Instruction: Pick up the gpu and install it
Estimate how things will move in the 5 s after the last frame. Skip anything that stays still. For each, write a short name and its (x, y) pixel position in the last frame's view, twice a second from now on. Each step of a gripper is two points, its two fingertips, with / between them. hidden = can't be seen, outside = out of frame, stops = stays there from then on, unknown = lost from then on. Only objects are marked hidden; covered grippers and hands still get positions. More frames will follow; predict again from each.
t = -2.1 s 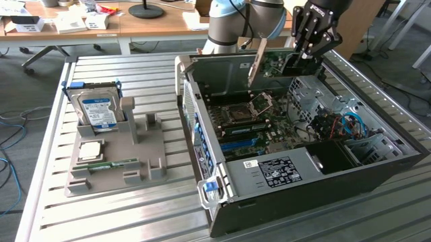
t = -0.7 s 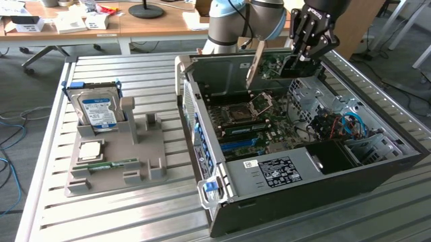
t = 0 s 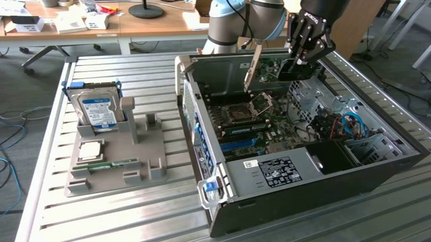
graphics card with metal bracket: (280, 70) (278, 72) (277, 74) (276, 77) (275, 78) (274, 80) (273, 81) (272, 83) (272, 84) (271, 86) (270, 87)
gripper: (290, 66)/(294, 70) (288, 68)/(292, 73) (287, 70)/(291, 75) (286, 72)/(290, 76) (285, 74)/(289, 78) (284, 75)/(288, 80) (283, 76)/(287, 81) (282, 78)/(286, 82) (281, 79)/(285, 84) stops

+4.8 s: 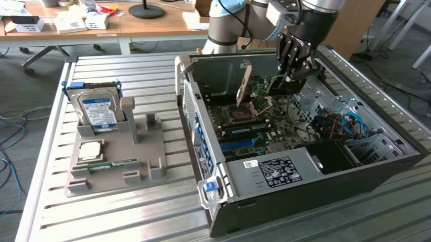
graphics card with metal bracket: (270, 87) (269, 88) (268, 89) (268, 90) (268, 91) (269, 91) (269, 92) (269, 92) (269, 93) stops
gripper: (280, 82)/(283, 86) (279, 83)/(283, 88) (279, 84)/(282, 89) (278, 85)/(281, 90) (278, 85)/(281, 90) (278, 86)/(282, 90) (279, 87)/(283, 92) (280, 87)/(283, 92) (279, 88)/(283, 93) (279, 90)/(282, 94) (278, 91)/(281, 96)

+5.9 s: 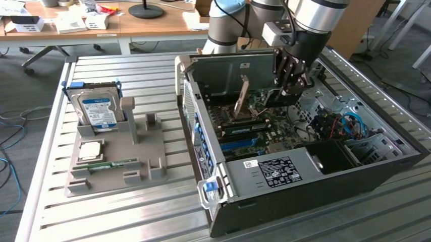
graphics card with metal bracket: (267, 99) (266, 100) (266, 102) (265, 103) (265, 103) (265, 104) (264, 104) (263, 105) (262, 105) stops
gripper: (277, 94)/(280, 99) (276, 96)/(279, 100) (276, 97)/(279, 102) (275, 98)/(279, 103) (275, 98)/(278, 103) (275, 99)/(278, 103) (274, 99)/(277, 104) (273, 100)/(276, 105) (272, 101)/(275, 105) stops

